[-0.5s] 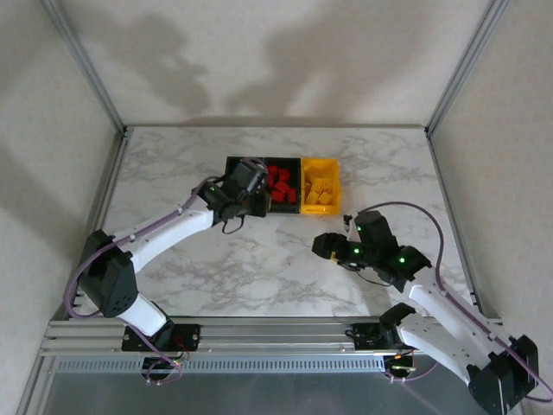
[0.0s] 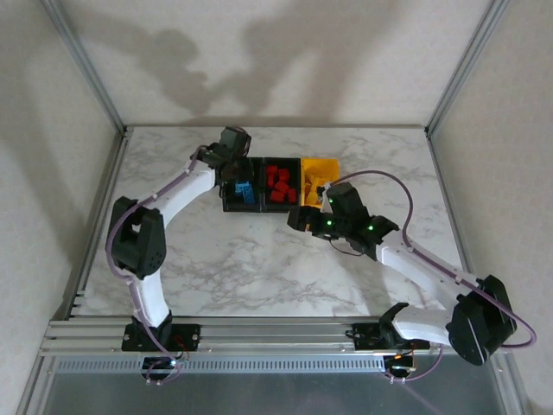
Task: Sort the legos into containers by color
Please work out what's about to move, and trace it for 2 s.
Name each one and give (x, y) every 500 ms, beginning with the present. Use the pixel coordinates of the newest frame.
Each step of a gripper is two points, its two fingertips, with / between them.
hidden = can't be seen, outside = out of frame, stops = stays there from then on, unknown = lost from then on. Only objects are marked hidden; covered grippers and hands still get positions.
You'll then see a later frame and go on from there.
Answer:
robot's left gripper: (240, 173)/(248, 172) (248, 161)/(255, 160) (247, 163)/(256, 161) (240, 168)/(256, 165) (181, 177)/(212, 168)
robot's right gripper: (289, 220)/(305, 225) (291, 217)/(308, 222) (293, 215)/(309, 221) (295, 214)/(312, 220) (347, 177)/(377, 187)

